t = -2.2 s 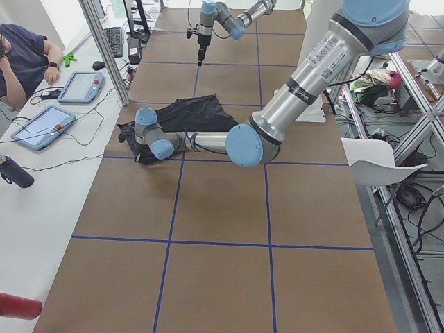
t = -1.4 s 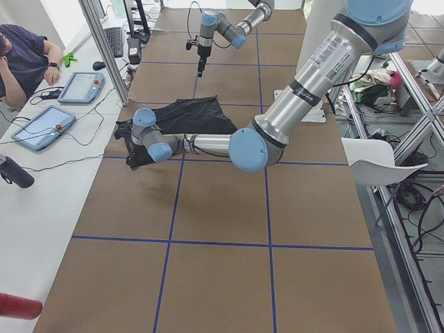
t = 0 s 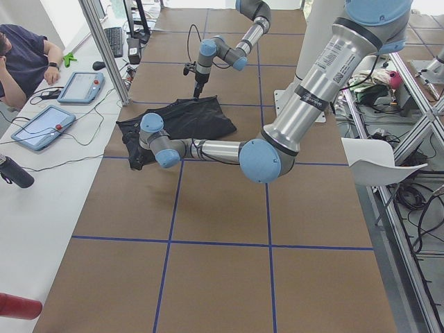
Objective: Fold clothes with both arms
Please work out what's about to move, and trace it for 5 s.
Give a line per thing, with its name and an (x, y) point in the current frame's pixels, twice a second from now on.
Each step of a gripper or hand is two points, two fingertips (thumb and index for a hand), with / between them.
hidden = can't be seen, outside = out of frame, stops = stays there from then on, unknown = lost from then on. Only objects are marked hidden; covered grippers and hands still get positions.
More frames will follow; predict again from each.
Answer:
black garment: (176, 125) (176, 125) (176, 125) (176, 125) (178, 125) (181, 124) (187, 123) (193, 120) (200, 118) stops
robot's right gripper: (196, 100)/(200, 92) (197, 102)/(200, 94) (198, 102)/(200, 97) (199, 102)/(200, 98) (200, 100)/(200, 100) (205, 99)/(205, 98) (222, 93)/(222, 93) (233, 91)/(233, 90) (234, 92)/(234, 91) (229, 93)/(230, 87) (213, 99)/(214, 90)

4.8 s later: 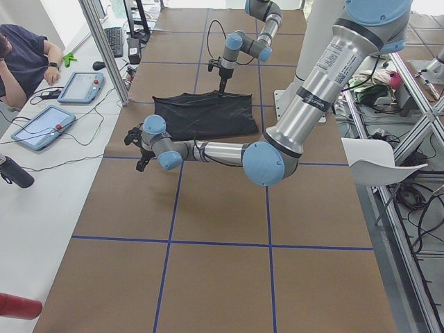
robot's right gripper: (220, 96)/(222, 88) (207, 98)/(209, 88) (202, 106)/(204, 94) (206, 106)/(205, 92) (207, 102)/(205, 88) (205, 94)/(202, 80) (210, 85)/(207, 72) (212, 86)/(209, 73) (223, 97)/(220, 83) (226, 101)/(223, 87) (227, 99)/(225, 85)

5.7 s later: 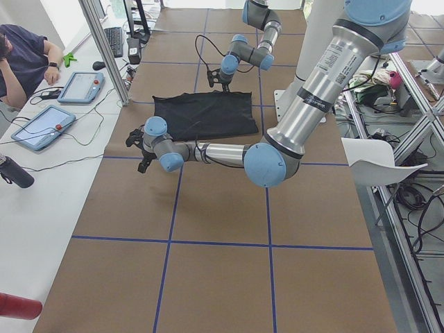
robot's left gripper: (144, 171)/(154, 157) (144, 171)/(154, 157) (144, 170)/(154, 157) (144, 170)/(154, 157) (144, 170)/(154, 156) (144, 170)/(154, 156) (144, 170)/(154, 156) (146, 163)/(154, 148) (176, 149)/(180, 133) (215, 138)/(215, 121) (244, 132)/(241, 116)
robot's right gripper: (224, 92)/(221, 78) (227, 86)/(223, 73) (222, 86)/(219, 72) (199, 93)/(198, 81) (184, 99)/(183, 87) (183, 98)/(182, 85) (184, 92)/(182, 79) (190, 87)/(189, 75) (208, 79)/(208, 68) (221, 82)/(221, 75) (222, 82)/(223, 76)

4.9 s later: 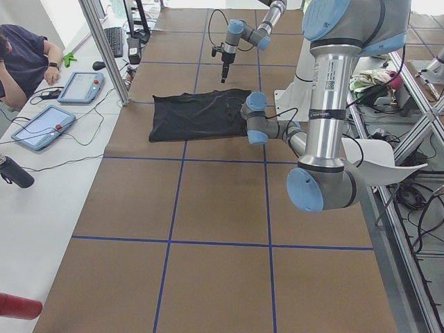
black garment: (203, 115) (203, 115) (203, 115) (203, 115) (203, 115) (203, 115) (203, 115) (203, 115) (203, 115) (206, 113) (213, 110)
robot's left gripper: (240, 132)/(237, 116) (252, 134)/(247, 119) (252, 133)/(248, 123) (251, 127)/(250, 124) (251, 125)/(250, 125) (251, 125)/(250, 125) (251, 125)/(250, 124) (251, 125)/(251, 124) (251, 125)/(251, 124) (253, 123)/(253, 122) (266, 113)/(265, 113)
robot's right gripper: (222, 82)/(223, 76) (223, 82)/(224, 76) (223, 82)/(224, 76) (223, 82)/(224, 76) (226, 86)/(228, 79) (226, 94)/(229, 87) (224, 95)/(226, 89) (224, 95)/(225, 92) (224, 93)/(224, 93) (230, 92)/(230, 92) (248, 86)/(248, 86)

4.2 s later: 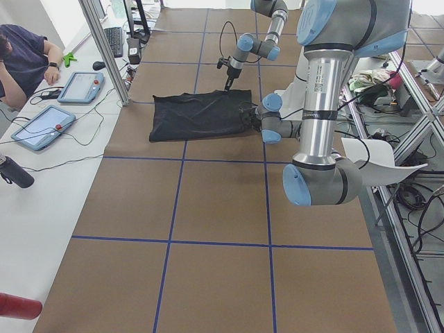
black garment: (203, 115) (209, 112) (216, 109) (219, 106) (212, 107) (207, 107) (201, 108) (196, 109) (192, 109) (189, 109) (188, 109)
robot's left gripper: (251, 125)/(251, 124) (257, 119)/(257, 118) (269, 111)/(269, 110) (257, 107)/(257, 107) (234, 100)/(234, 99) (213, 99)/(213, 98) (196, 103)/(196, 102) (181, 109)/(181, 109) (170, 112)/(170, 112) (159, 108)/(159, 106) (159, 104)/(160, 91)
robot's right gripper: (226, 93)/(226, 93) (239, 90)/(239, 90) (252, 84)/(252, 83) (244, 83)/(244, 83) (229, 85)/(229, 84) (219, 82)/(219, 81) (208, 83)/(208, 82) (202, 85)/(202, 84) (201, 87)/(201, 87) (201, 90)/(203, 86) (197, 87)/(201, 80)

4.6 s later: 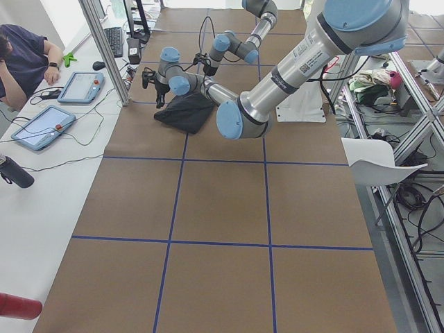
hand on the left: outside outside (4, 46)/(1, 37) (6, 53)/(2, 47) (8, 59)/(4, 54) (8, 56)/(6, 49) (7, 50)/(4, 42) (5, 44)/(2, 36) (7, 47)/(4, 39) (12, 54)/(7, 48) (12, 50)/(7, 43)
robot's left gripper: (158, 107)/(158, 101) (160, 107)/(162, 94) (160, 125)/(167, 111) (161, 131)/(168, 118) stops
robot's right gripper: (200, 90)/(203, 85) (197, 87)/(201, 79) (205, 95)/(208, 85) (204, 104)/(206, 93) (207, 107)/(207, 97) (207, 104)/(207, 99) (201, 97)/(201, 97) (185, 83)/(185, 83) (177, 79)/(177, 78) (175, 83)/(173, 71) (178, 88)/(175, 75)

